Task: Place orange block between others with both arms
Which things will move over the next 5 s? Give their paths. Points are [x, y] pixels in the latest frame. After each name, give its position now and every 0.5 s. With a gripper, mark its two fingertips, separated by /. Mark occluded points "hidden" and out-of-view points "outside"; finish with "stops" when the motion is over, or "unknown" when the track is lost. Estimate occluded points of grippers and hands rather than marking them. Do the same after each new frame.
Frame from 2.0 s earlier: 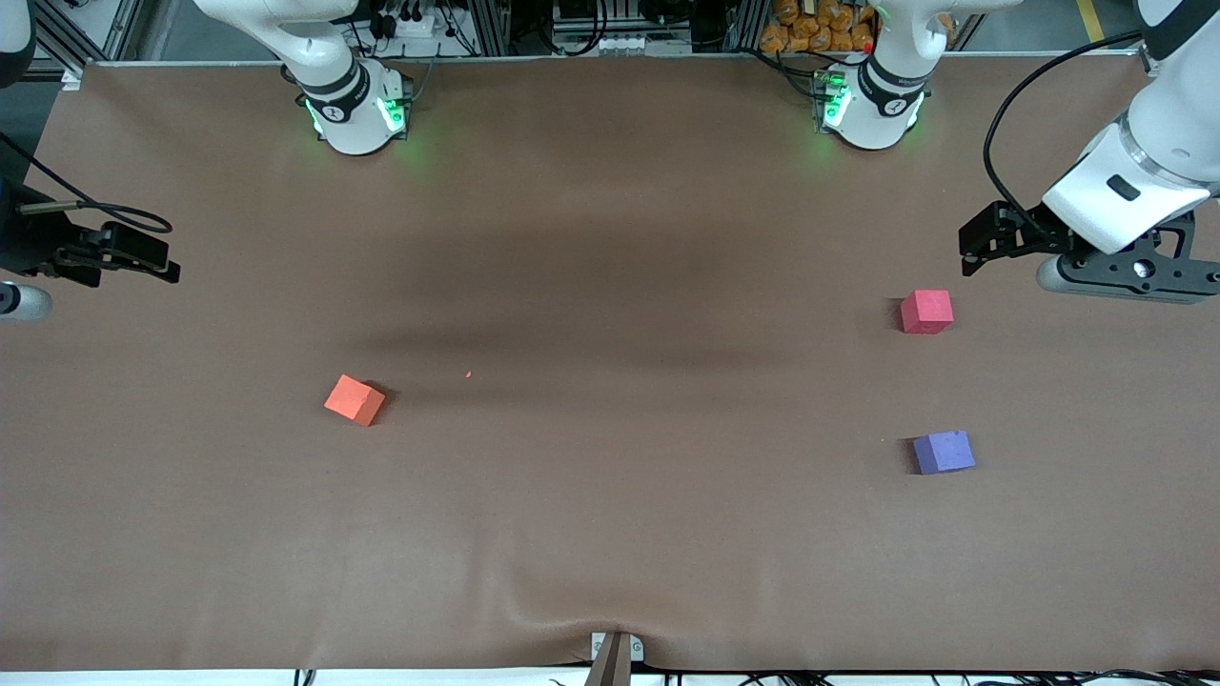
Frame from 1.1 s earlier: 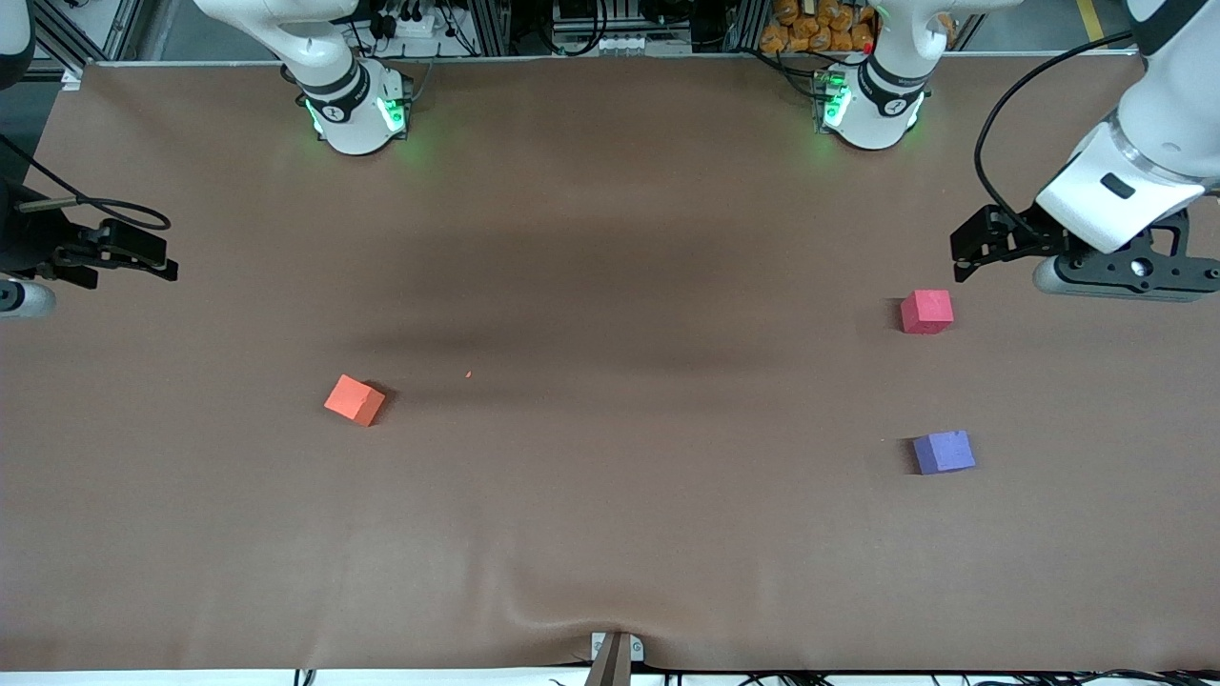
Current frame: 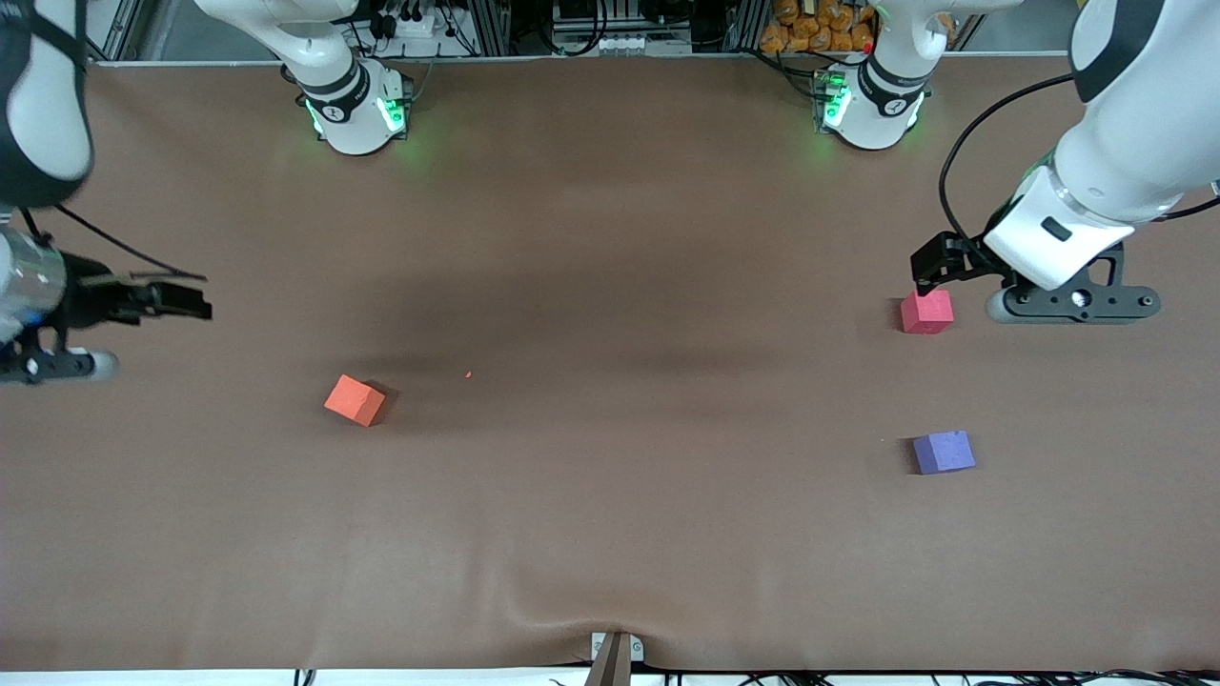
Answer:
orange block: [355, 400] [355, 400] [355, 400] [355, 400] [355, 400] [356, 400] [357, 402] [358, 418] [442, 417] [509, 390] [532, 380]
robot's left gripper: [921, 290]/[999, 291] [909, 296]/[986, 298] [902, 305]/[977, 307] [898, 309]/[972, 311] [898, 309]/[972, 311] [898, 309]/[972, 311] [898, 309]/[972, 311] [898, 309]/[971, 311] [898, 313]/[972, 314] [955, 345]/[1022, 336] [973, 384]/[1032, 370]
robot's right gripper: [143, 319]/[209, 314] [210, 364]/[267, 360] [288, 380]/[342, 375] [320, 385]/[369, 395] [327, 384]/[375, 394] [328, 386]/[375, 398] [339, 396]/[372, 404] [342, 413]/[368, 419] [424, 412]/[452, 413] [492, 384]/[521, 380] [517, 372]/[547, 367]

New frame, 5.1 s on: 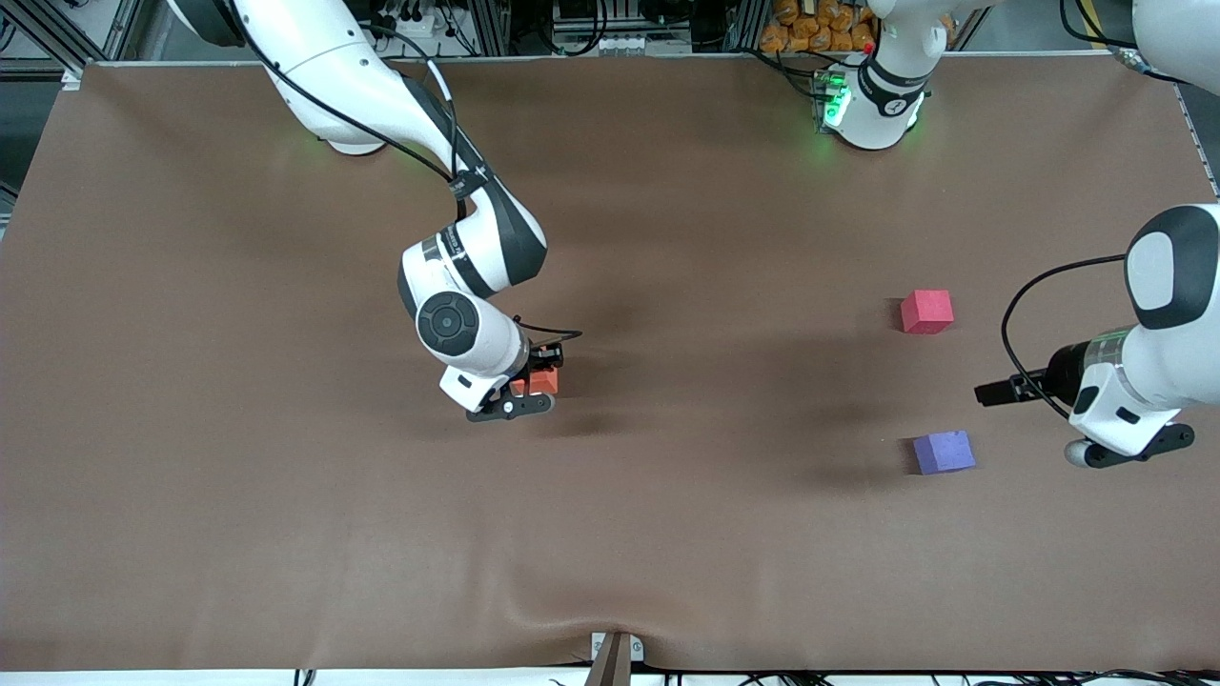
robot's left gripper: [981, 395]/[1039, 380] [943, 405]/[1000, 393] [938, 407]/[994, 395] [933, 407]/[990, 396] [915, 408]/[972, 400] [781, 396]/[840, 392] [660, 373]/[715, 369] [560, 359]/[614, 363] [541, 347]/[592, 353] [536, 362]/[586, 370] [526, 365]/[576, 373]
robot's right gripper: [520, 371]/[550, 365] [527, 365]/[560, 360] [528, 364]/[567, 357] [516, 377]/[568, 369] [419, 375]/[478, 371] [227, 351]/[292, 360] [171, 319]/[238, 330] [129, 288]/[199, 295] [109, 278]/[178, 286] [118, 278]/[186, 285] [118, 280]/[188, 282]

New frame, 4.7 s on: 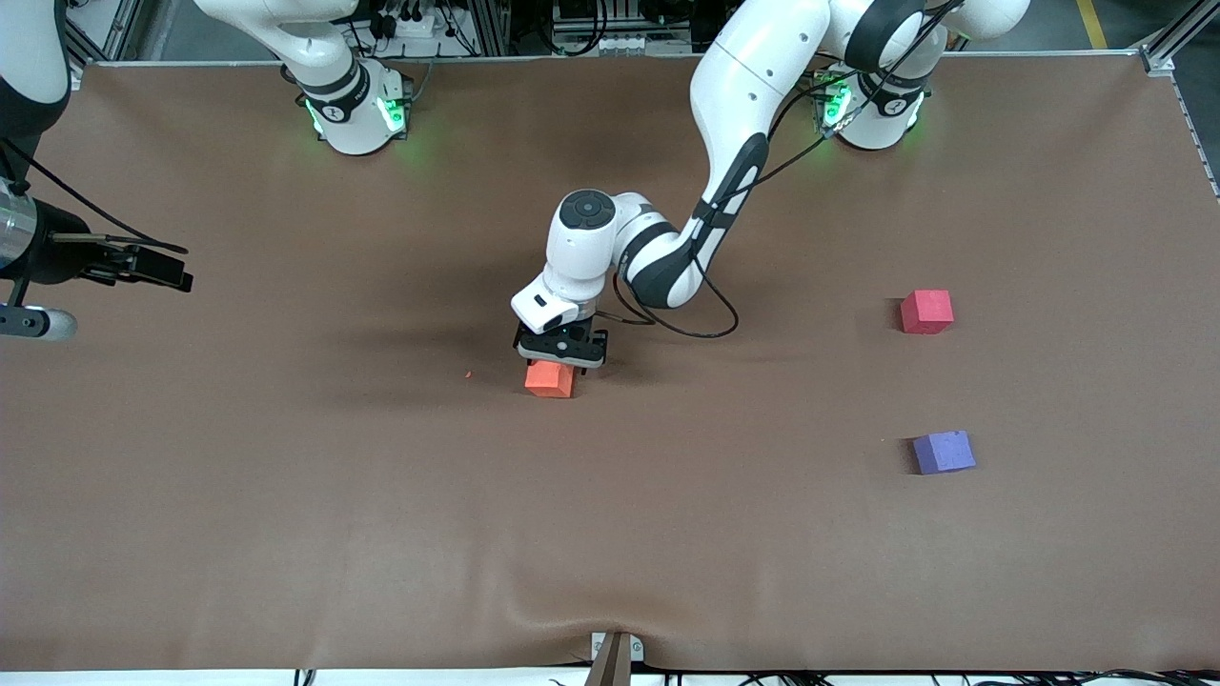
orange block: [551, 375] [556, 377] [557, 377] [572, 384] [649, 422] [813, 463] [927, 431] [944, 401] [951, 379] [929, 387] [934, 389]
robot's left gripper: [530, 361]/[579, 369] [523, 373]/[575, 380] [532, 374]/[582, 380] [545, 380]/[576, 383] [627, 428]/[658, 422] [807, 472]/[838, 459] [917, 426]/[949, 418] [926, 375]/[958, 371] [931, 383]/[960, 377] [915, 394]/[944, 391] [920, 396]/[949, 392]
robot's right gripper: [119, 278]/[188, 284] [116, 280]/[186, 282] [113, 281]/[183, 284] [114, 282]/[183, 286] [116, 284]/[185, 288] [122, 286]/[190, 289] [133, 291]/[202, 293] [148, 294]/[217, 294] [149, 295]/[218, 295] [130, 290]/[198, 293] [103, 287]/[172, 290]

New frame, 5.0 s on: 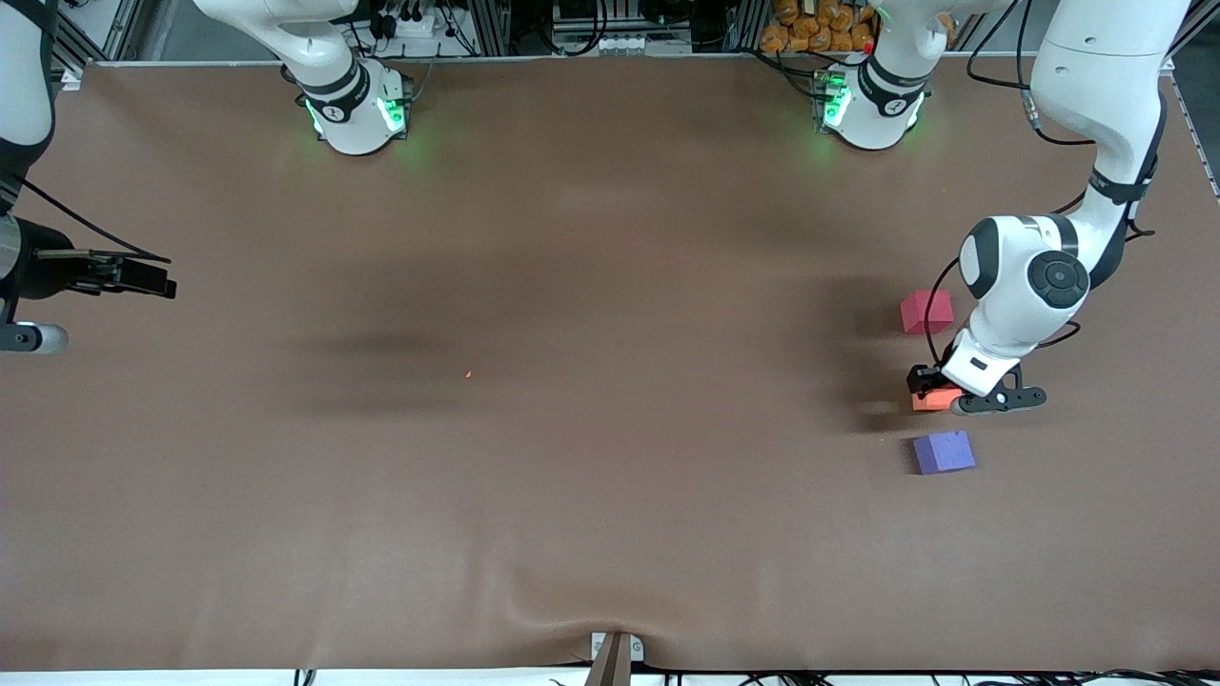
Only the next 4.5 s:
robot's left gripper: [920, 396]/[949, 393] [917, 394]/[946, 390] [910, 396]/[960, 391] [912, 401]/[963, 396] [910, 401]/[962, 397] [926, 353]/[988, 352] [987, 289]/[1065, 292] [1013, 245]/[1097, 252] stops

